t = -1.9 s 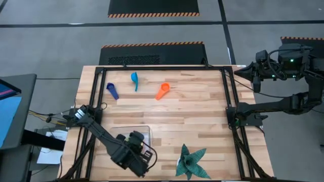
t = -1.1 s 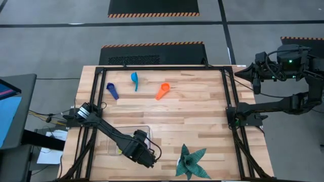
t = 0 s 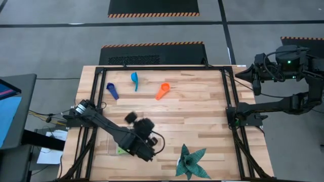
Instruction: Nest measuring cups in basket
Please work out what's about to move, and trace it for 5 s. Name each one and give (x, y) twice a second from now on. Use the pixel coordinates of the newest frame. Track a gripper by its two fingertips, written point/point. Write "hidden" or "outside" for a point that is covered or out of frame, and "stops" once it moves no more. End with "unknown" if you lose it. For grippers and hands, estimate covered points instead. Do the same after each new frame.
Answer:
light blue measuring cup: (135, 80) (135, 80) (135, 80) (135, 80) (135, 80) (135, 80) (135, 83) (138, 98) (141, 107) stops
robot's left gripper: (147, 121)/(149, 123) (124, 67)/(125, 68) (125, 60)/(125, 60) (124, 64)/(124, 64) (126, 65)/(126, 65) (131, 68)/(131, 68) (134, 71)/(134, 71) (131, 86)/(131, 86) (146, 75)/(146, 75) (162, 77)/(162, 77) (170, 81)/(170, 81)
robot's right gripper: (234, 77)/(234, 76) (228, 68)/(229, 68) (194, 51)/(194, 51) (143, 55)/(143, 55) (139, 71)/(140, 71) (142, 77)/(142, 77) (140, 81)/(140, 81) (145, 87)/(145, 86) (172, 84)/(173, 83) (185, 83)/(185, 83) (199, 90)/(199, 89)

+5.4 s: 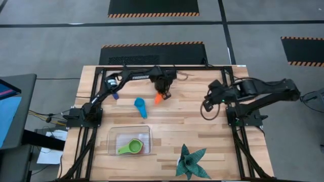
orange measuring cup: (160, 95) (153, 110) stops
dark blue measuring cup: (112, 90) (112, 90) (112, 90) (112, 90) (120, 102) (124, 109) (125, 111) (125, 112) (125, 114) (126, 113) (126, 119)
robot's left gripper: (162, 93)/(162, 93) (158, 107)/(158, 107) (122, 87)/(122, 87) (111, 84)/(111, 84) (116, 97)/(116, 97) (120, 105)/(120, 105) (124, 96)/(124, 96) (127, 105)/(127, 105) (129, 115)/(129, 115) (129, 106)/(129, 106) (129, 114)/(129, 114)
robot's right gripper: (204, 98)/(204, 98) (207, 100)/(207, 100) (195, 101)/(195, 101) (180, 97)/(180, 97) (180, 100)/(181, 99) (182, 103)/(182, 103) (182, 104)/(183, 104) (183, 109)/(183, 108) stops

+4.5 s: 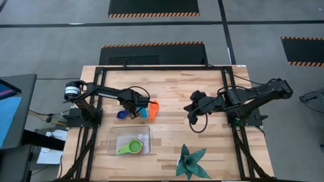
dark blue measuring cup: (126, 113) (126, 119) (127, 122) (125, 124) (125, 124) (125, 124) (125, 124) (125, 124) (125, 124) (123, 121) (121, 118)
robot's left gripper: (129, 106)/(129, 106) (129, 114)/(129, 114) (130, 119)/(130, 119) (124, 118)/(124, 118) (121, 120)/(121, 120) (122, 121)/(122, 121) (121, 122)/(121, 122) (122, 120)/(122, 120) (122, 121)/(122, 121) (121, 119)/(121, 119) (127, 113)/(127, 113)

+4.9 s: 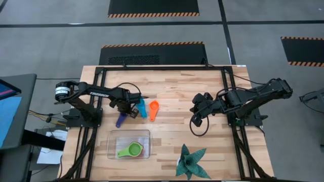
light blue measuring cup: (141, 107) (141, 107) (141, 107) (141, 107) (141, 107) (141, 107) (140, 107) (139, 107) (138, 105) (136, 113) (134, 129)
robot's left gripper: (127, 114)/(127, 114) (127, 107)/(127, 107) (147, 97)/(148, 97) (145, 95)/(148, 96) (143, 101)/(146, 102) (142, 101)/(146, 102) (143, 103)/(146, 104) (143, 106)/(146, 107) (143, 106)/(143, 106) (145, 107)/(145, 107) (138, 135)/(138, 135)
robot's right gripper: (190, 111)/(190, 111) (190, 111)/(190, 111) (191, 111)/(191, 110) (194, 111)/(194, 110) (195, 111)/(195, 110) (196, 109)/(196, 109) (196, 109)/(197, 109) (197, 109)/(197, 109) (197, 109)/(197, 109) (195, 110)/(195, 109) (191, 111)/(191, 111)

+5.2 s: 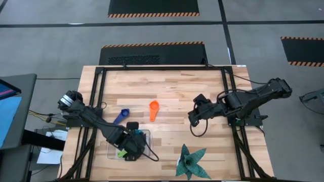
light blue measuring cup: (134, 135) (130, 145) (131, 148) stops
robot's left gripper: (138, 142)/(138, 142) (133, 153)/(133, 153) (134, 154)/(133, 155) (134, 153)/(133, 155) (149, 125)/(149, 128) (162, 109)/(163, 111) (162, 108)/(164, 111) (156, 105)/(159, 108) (157, 106)/(160, 109) (158, 109)/(161, 112) (162, 108)/(162, 108)
robot's right gripper: (188, 114)/(189, 114) (188, 120)/(188, 119) (188, 119)/(188, 119) (188, 119)/(188, 119) (188, 120)/(189, 120) (195, 117)/(195, 116) (206, 106)/(206, 106) (209, 106)/(209, 105) stops

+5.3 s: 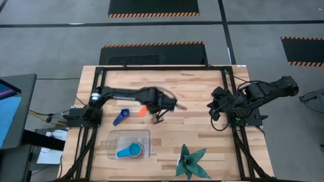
orange measuring cup: (146, 107) (127, 133) (129, 140) (130, 146) (130, 149) stops
robot's left gripper: (154, 108)/(154, 108) (137, 134)/(137, 134) (132, 151)/(132, 151) (137, 155)/(137, 155) (131, 154)/(131, 155) (129, 149)/(129, 151) (126, 120)/(127, 123) (128, 107)/(131, 113) (128, 110)/(132, 114) (126, 115)/(131, 118) (129, 115)/(131, 116)
robot's right gripper: (207, 106)/(208, 106) (203, 111)/(204, 111) (196, 123)/(197, 123) (194, 130)/(195, 129) (195, 130)/(195, 129) (195, 130)/(195, 129) (195, 129)/(195, 129) (194, 115)/(194, 114) (198, 105)/(199, 104) stops

